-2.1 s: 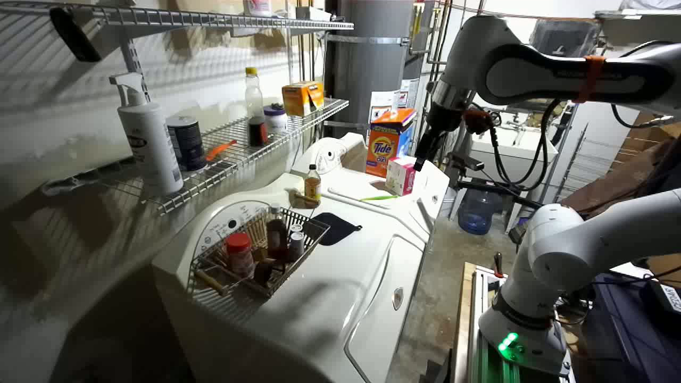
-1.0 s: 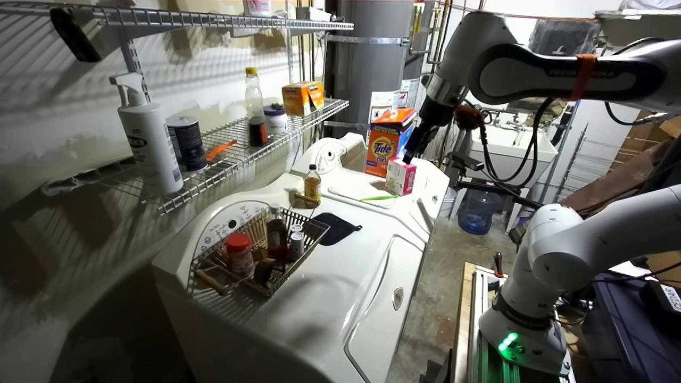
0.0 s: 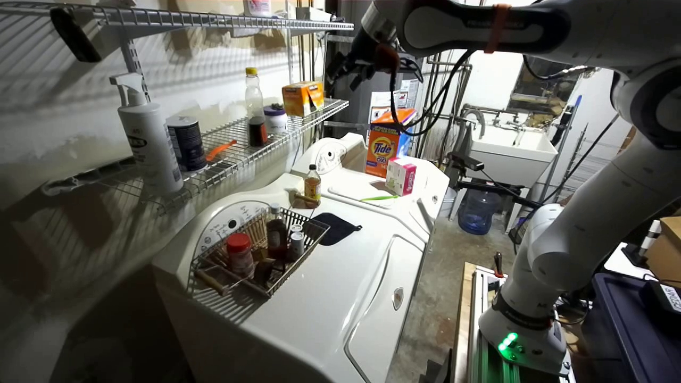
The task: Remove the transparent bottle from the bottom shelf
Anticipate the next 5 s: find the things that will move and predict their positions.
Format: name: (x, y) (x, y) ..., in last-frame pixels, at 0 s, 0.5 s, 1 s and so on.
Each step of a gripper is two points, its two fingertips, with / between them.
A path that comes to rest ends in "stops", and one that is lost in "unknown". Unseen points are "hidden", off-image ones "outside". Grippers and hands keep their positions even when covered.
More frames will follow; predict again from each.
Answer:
gripper: (352, 89)/(329, 89) (320, 73)/(294, 73) (292, 70)/(265, 72) (277, 71)/(250, 75) stops

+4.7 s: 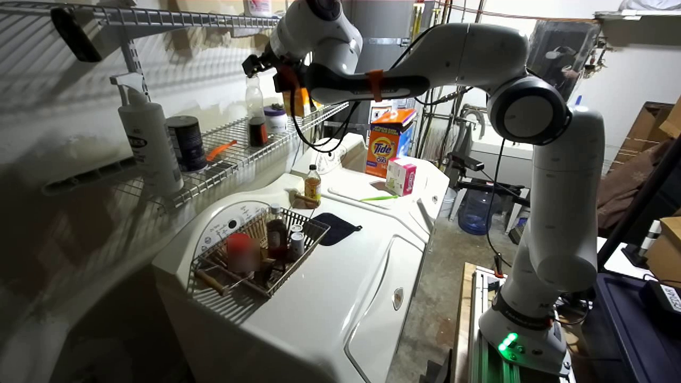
transparent bottle with yellow cap: (255, 109) (255, 109) (255, 109) (255, 109) (255, 109) (255, 109) (255, 109) (255, 109) (254, 109) (258, 102) (272, 100)
gripper: (277, 69)/(250, 73) (277, 69)/(250, 73) (277, 70)/(250, 73) (277, 70)/(250, 74) (273, 75)/(246, 78) (269, 68)/(241, 69) (264, 71)/(236, 72) (258, 70)/(237, 71) (252, 69)/(240, 70) (257, 64)/(245, 65) (264, 50)/(253, 52)

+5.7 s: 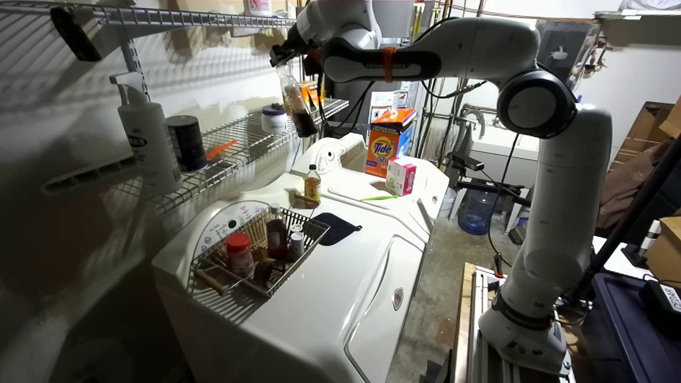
transparent bottle with yellow cap: (295, 99) (292, 107) (291, 111) (298, 113) (310, 112) (338, 140) (359, 161) (361, 168) (361, 176) (358, 185) (352, 193)
gripper: (282, 61)/(273, 63) (280, 69)/(272, 70) (278, 73)/(271, 74) (292, 73)/(285, 74) (302, 72)/(297, 73) (329, 99)/(325, 102) (351, 130)/(349, 133) (351, 134)/(349, 137) (358, 146)/(356, 150) (358, 158)/(358, 161) (353, 166)/(354, 170)

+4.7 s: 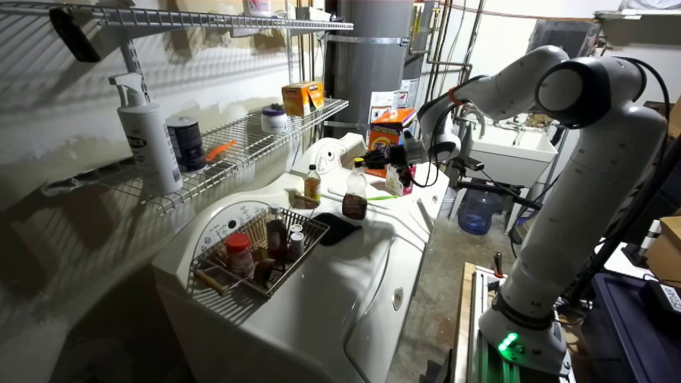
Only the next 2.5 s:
gripper: (356, 163)/(356, 166) (351, 164)/(351, 169) (350, 164)/(350, 169) (349, 160)/(349, 168) (349, 140)/(348, 152) (357, 130)/(359, 144)

